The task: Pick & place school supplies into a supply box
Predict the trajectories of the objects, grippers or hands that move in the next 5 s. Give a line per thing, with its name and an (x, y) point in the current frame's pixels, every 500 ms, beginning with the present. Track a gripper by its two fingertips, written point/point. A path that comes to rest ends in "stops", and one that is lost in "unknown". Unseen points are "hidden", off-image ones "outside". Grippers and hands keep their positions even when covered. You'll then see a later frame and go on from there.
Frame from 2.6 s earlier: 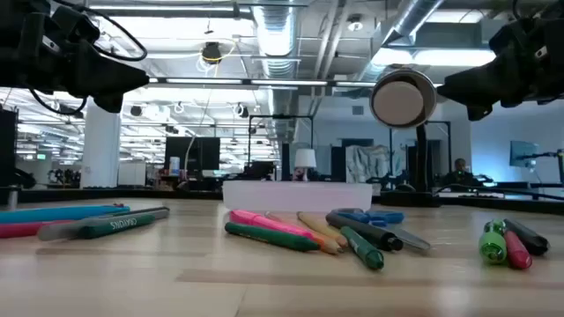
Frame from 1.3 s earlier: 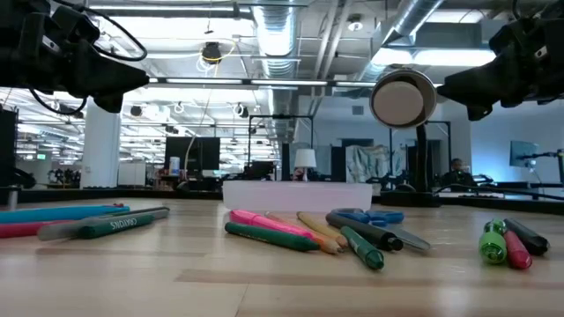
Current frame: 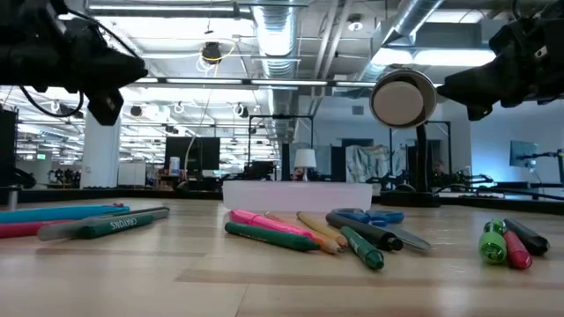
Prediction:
blue marker pen: (60, 213) (60, 213) (60, 213) (60, 213) (60, 213) (60, 213) (60, 213) (60, 213) (60, 213) (66, 213) (77, 213)
robot's left gripper: (147, 73)/(144, 67) (154, 75)/(153, 68) (153, 85)/(153, 78) outside outside (121, 33)/(116, 24) (73, 137)/(59, 136) (42, 212)/(24, 214) (58, 210)/(40, 213) (37, 223)/(18, 225) (21, 230)/(17, 230)
robot's right gripper: (443, 85)/(436, 92) (442, 32)/(435, 48) (446, 17)/(440, 33) outside outside outside outside outside outside outside outside

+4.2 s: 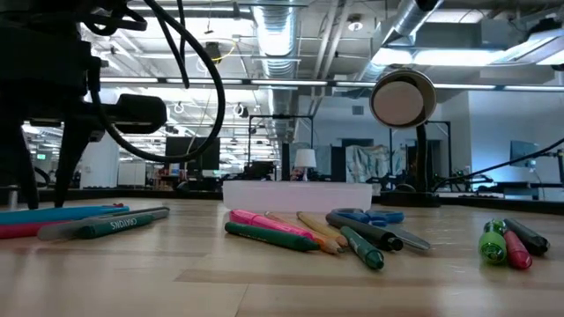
dark slim pen: hidden hidden (37, 213) (93, 161) (222, 137) (255, 161) hidden (275, 207) stops
blue marker pen: (60, 213) (70, 213) (81, 213) stops
robot's left gripper: (56, 211)/(38, 213) (39, 224)/(20, 225) (19, 233)/(13, 233) (65, 173)/(64, 173) (241, 126)/(241, 127) (265, 164)/(265, 165) (271, 157)/(270, 161) (224, 67)/(214, 52) (166, 58)/(153, 45) (159, 60)/(145, 48) (157, 61)/(143, 49)

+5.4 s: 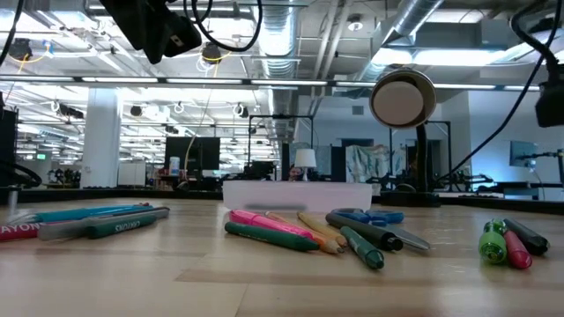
pink pencil with blue eraser: hidden hidden hidden (553, 221) (551, 223) (544, 202) (533, 166) (522, 130) (399, 135) (317, 140) hidden
robot's left gripper: (156, 61)/(142, 49) (157, 61)/(143, 49) (162, 65)/(149, 55) (165, 67)/(152, 57) (165, 68)/(153, 59) (168, 71)/(157, 62) (172, 73)/(161, 66) (172, 73)/(161, 66) (166, 73)/(157, 65) (166, 62)/(159, 56) (173, 57)/(171, 53)
robot's right gripper: outside outside outside outside outside outside outside outside (409, 145)/(409, 145) (325, 149)/(325, 149) (323, 180)/(323, 180)

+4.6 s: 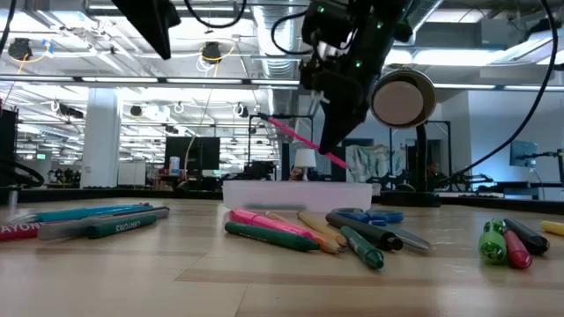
blue marker pen: (81, 213) (81, 213) (81, 213) (81, 213) (81, 213) (81, 213) (79, 213) (69, 213) stops
robot's left gripper: (169, 59)/(164, 54) (174, 57)/(171, 53) (174, 55)/(171, 47) (118, 131)/(118, 123) (88, 118)/(61, 107) (128, 135)/(136, 124) (112, 196)/(124, 188) (121, 193)/(134, 185) (98, 188)/(108, 185) (111, 190)/(121, 189) (93, 229)/(101, 231)
robot's right gripper: (320, 153)/(320, 153) (323, 181)/(325, 181) (324, 142)/(329, 145) (371, 65)/(378, 71) (409, 29)/(416, 41) (451, 21)/(456, 34) (466, 29)/(469, 39) (475, 27)/(477, 37) (468, 28)/(471, 38) (463, 22)/(467, 34) (458, 18)/(463, 30)

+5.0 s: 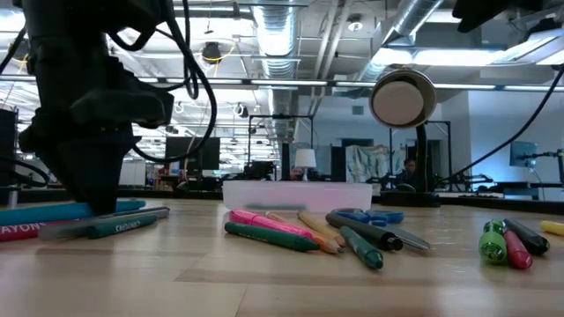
blue marker pen: (65, 211) (72, 210) (70, 208) (174, 130) (268, 123) (277, 148) (281, 171) (280, 193) stops
grey marker pen: (103, 224) (111, 224) (130, 225) stops
dark green crayon: (121, 226) (127, 226) (159, 227) (189, 230) (211, 231) stops
lime green pen: (493, 241) (493, 241) (493, 241) (493, 241) (493, 241) (493, 241) (493, 241) (493, 241) (493, 241) (493, 241) (481, 241)
robot's left gripper: (93, 229)/(101, 231) (70, 230)/(66, 233) (85, 219)/(79, 221) (189, 137)/(186, 138) (279, 124)/(279, 125) (292, 156)/(291, 158) (294, 155)/(292, 160) (246, 124)/(249, 125) (158, 84)/(162, 84) (109, 101)/(115, 98) (109, 101)/(113, 99)
robot's right gripper: (458, 18)/(463, 30) (453, 12)/(457, 26) (447, 3)/(452, 19) (448, 5)/(452, 20) outside/(443, 14) outside/(442, 12) outside/(441, 10) outside/(460, 1) outside outside outside

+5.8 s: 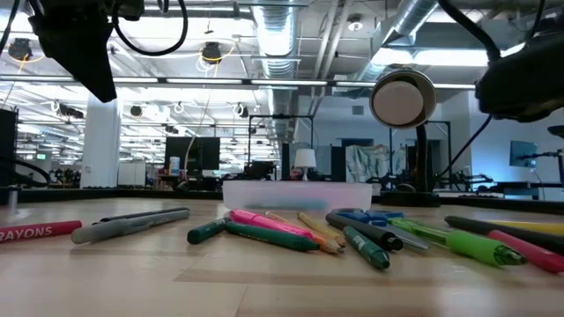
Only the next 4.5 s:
yellow pen: (539, 228) (560, 226) (557, 211) (548, 145) (442, 121) (348, 102) (297, 105) (292, 135) (299, 163) hidden
robot's left gripper: (109, 101)/(112, 99) (111, 100)/(115, 98) (115, 99)/(120, 96) (119, 98)/(123, 95) (119, 97)/(124, 94) (106, 93)/(112, 87) (88, 82)/(94, 73) (83, 79)/(89, 70) (88, 78)/(94, 68) (92, 76)/(98, 67)
robot's right gripper: outside outside outside outside (477, 108)/(478, 107) (353, 112)/(353, 112) (306, 115)/(307, 115) (307, 148)/(308, 147) (309, 168)/(310, 167) (316, 170)/(321, 168)

